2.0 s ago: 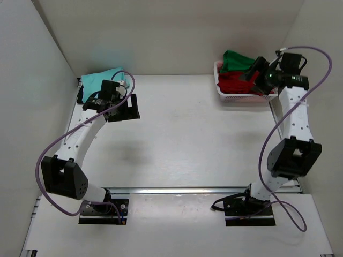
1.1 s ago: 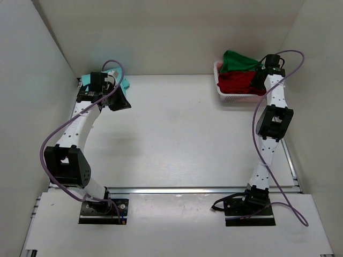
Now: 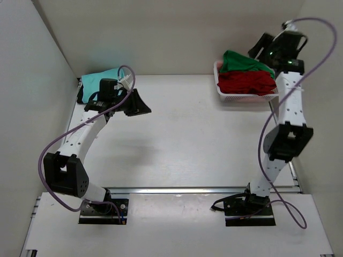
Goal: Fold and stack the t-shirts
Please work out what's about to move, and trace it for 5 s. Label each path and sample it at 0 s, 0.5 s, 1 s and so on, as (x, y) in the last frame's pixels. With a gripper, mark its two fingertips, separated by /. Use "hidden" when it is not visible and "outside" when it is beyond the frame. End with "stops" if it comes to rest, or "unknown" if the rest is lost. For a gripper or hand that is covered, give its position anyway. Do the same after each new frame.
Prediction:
red t-shirt: (246, 82) (246, 82) (246, 82) (244, 78) (233, 80) (210, 114) (197, 138) (192, 146) (192, 145) (206, 120) (189, 109)
robot's left gripper: (147, 111)/(150, 110) (144, 113)/(144, 113) (144, 108)/(144, 108) (146, 110)/(146, 110) (158, 113)/(158, 113) (146, 102)/(146, 102) (143, 115)/(144, 114) (166, 104)/(170, 102) (181, 96)/(186, 94) (164, 105)/(167, 102) (126, 83)/(132, 78)
robot's right gripper: (249, 52)/(261, 57) (246, 70)/(256, 77) (248, 85)/(258, 90) (248, 88)/(249, 89) (263, 10)/(264, 10) (219, 36)/(220, 35) (204, 104)/(211, 106) (221, 140)/(231, 143) (216, 145)/(219, 146) (226, 79)/(227, 79) (149, 79)/(151, 79)

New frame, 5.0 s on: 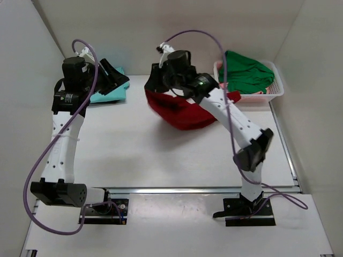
red t-shirt: (189, 109) (174, 123) (174, 123) (174, 123) (174, 123) (180, 93) (178, 95) (153, 106) (171, 85) (173, 120) (173, 120)
robot's left gripper: (121, 83)/(129, 78) (136, 120)/(142, 112) (167, 117)/(174, 110) (166, 128)/(172, 124) (163, 124)/(163, 124) (127, 65)/(127, 65) (92, 36)/(92, 36) (114, 41)/(114, 41) (121, 98)/(121, 98) (133, 150)/(134, 150) (124, 131)/(124, 131)
robot's right gripper: (145, 86)/(148, 86) (192, 95)/(200, 96) (220, 105)/(227, 108) (217, 106)/(226, 109) (221, 103)/(222, 104) (238, 66)/(240, 67) (241, 58)/(243, 58) (205, 65)/(207, 66) (228, 101)/(229, 102) (228, 140)/(236, 144) (224, 130)/(231, 133)

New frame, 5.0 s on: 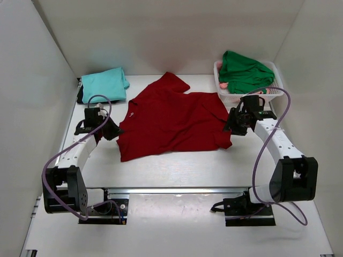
red t-shirt: (173, 120) (173, 120) (173, 120) (173, 120) (173, 120) (173, 120) (172, 118) (169, 97) (168, 70) (152, 111) (163, 104)
robot's left gripper: (124, 131)/(124, 131) (117, 130)/(117, 130) (119, 142)/(122, 139) (117, 144)/(120, 141) (118, 138)/(118, 138) (118, 133)/(118, 133) (120, 134)/(120, 134) (98, 69)/(98, 69) (69, 24)/(69, 24) (82, 32)/(82, 32) (95, 34)/(95, 34)
robot's right gripper: (224, 130)/(231, 133) (217, 116)/(223, 119) (216, 116)/(222, 118) (217, 115)/(223, 118) (217, 115)/(223, 118) (220, 122)/(227, 124) (223, 131)/(225, 131) (227, 75)/(229, 75) (259, 45)/(261, 46) (229, 50)/(230, 50) (215, 48)/(216, 49)

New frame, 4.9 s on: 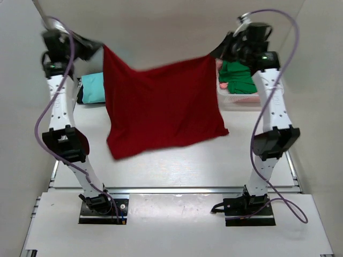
red t-shirt: (162, 104) (166, 100) (166, 96) (159, 94) (151, 78) (154, 100) (150, 105) (146, 111) (158, 124) (163, 118) (153, 75)
robot's left gripper: (101, 43)/(101, 43) (84, 46)/(84, 46) (93, 114)/(93, 114) (72, 45)/(72, 45) (14, 37)/(14, 37) (80, 46)/(80, 46) (95, 41)/(95, 41) (71, 66)/(71, 66) (111, 132)/(111, 132) (113, 77)/(113, 77) (89, 57)/(89, 57)
robot's right gripper: (211, 53)/(212, 54) (228, 69)/(229, 70) (229, 123)/(231, 124) (235, 52)/(237, 52) (263, 36)/(265, 36) (235, 44)/(237, 44) (216, 57)/(217, 57) (228, 74)/(229, 75) (228, 120)/(229, 121) (203, 67)/(204, 67) (239, 64)/(240, 65)

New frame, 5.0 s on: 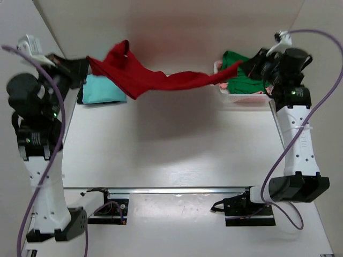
red t-shirt: (153, 75) (164, 98) (162, 111) (156, 99) (145, 73) (167, 120) (170, 134) (169, 135) (168, 130) stops
robot's left gripper: (89, 57)/(89, 57) (73, 47)/(73, 47) (83, 29)/(83, 29) (88, 33)/(88, 33) (86, 36)/(86, 36) (121, 130)/(121, 130) (127, 168)/(127, 168) (112, 145)/(112, 145) (111, 132)/(111, 132) (106, 127)/(113, 122) (113, 158)/(113, 158)
robot's right gripper: (239, 65)/(240, 65) (249, 60)/(250, 60) (241, 40)/(242, 40) (219, 50)/(220, 51) (230, 60)/(231, 60) (228, 127)/(229, 127) (233, 160)/(234, 161) (232, 140)/(233, 140) (232, 129)/(233, 130) (227, 121)/(234, 125) (227, 123)/(236, 126)

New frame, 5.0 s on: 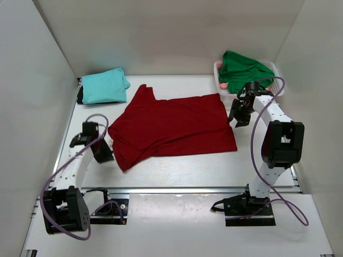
red t-shirt: (168, 128) (168, 128) (168, 128) (168, 128) (167, 129) (168, 130) (168, 131) (168, 131) (169, 130) (170, 130) (174, 137)
robot's left gripper: (113, 159)/(113, 159) (118, 175)/(122, 170) (123, 170)/(125, 165) (122, 160)/(122, 160) (111, 159)/(111, 159) (103, 150)/(112, 143) (109, 151)/(117, 145) (123, 153)/(123, 153) (122, 133)/(122, 133) (125, 130)/(127, 128) (130, 154)/(133, 153)
robot's right gripper: (227, 123)/(236, 126) (222, 128)/(230, 131) (220, 129)/(228, 131) (222, 140)/(228, 142) (223, 148)/(229, 149) (227, 151)/(233, 152) (227, 151)/(233, 152) (227, 151)/(233, 152) (227, 151)/(233, 152) (223, 144)/(230, 145) (213, 148)/(220, 149)

